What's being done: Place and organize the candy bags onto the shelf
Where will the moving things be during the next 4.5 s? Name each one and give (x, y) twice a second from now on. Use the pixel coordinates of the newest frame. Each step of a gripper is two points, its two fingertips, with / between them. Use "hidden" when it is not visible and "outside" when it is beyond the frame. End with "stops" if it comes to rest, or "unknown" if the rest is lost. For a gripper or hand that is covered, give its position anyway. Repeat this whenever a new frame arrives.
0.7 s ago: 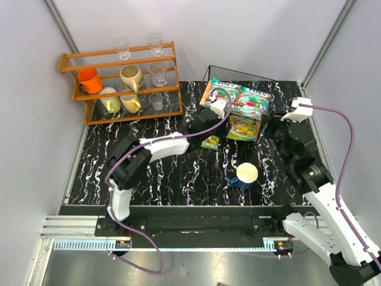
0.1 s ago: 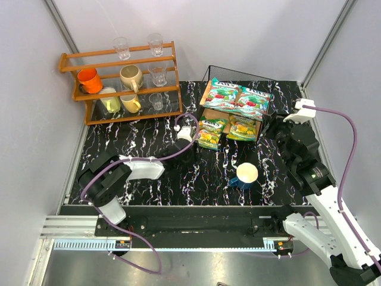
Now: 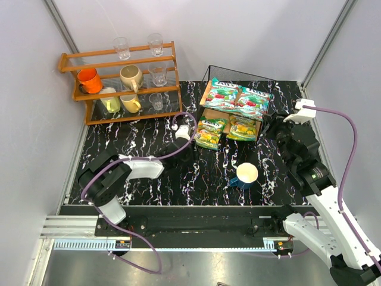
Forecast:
green and yellow candy bag: (210, 132) (211, 132) (212, 131) (214, 128) (217, 123) (217, 120) stops
robot's left gripper: (192, 153)/(199, 153) (194, 148)/(194, 148) (198, 142)/(198, 142) (201, 138)/(201, 138) (208, 134)/(208, 134) (208, 127)/(208, 127) (205, 130)/(205, 130) (198, 137)/(201, 137) (161, 134)/(181, 132) (128, 145)/(149, 140)
robot's right gripper: (264, 114)/(275, 116) (264, 115)/(275, 116) (264, 115)/(275, 116) (264, 115)/(276, 116) (265, 115)/(276, 116) (265, 115)/(276, 116) (265, 115)/(276, 116) (263, 115)/(277, 117) (264, 117)/(288, 122) (267, 123)/(290, 129)

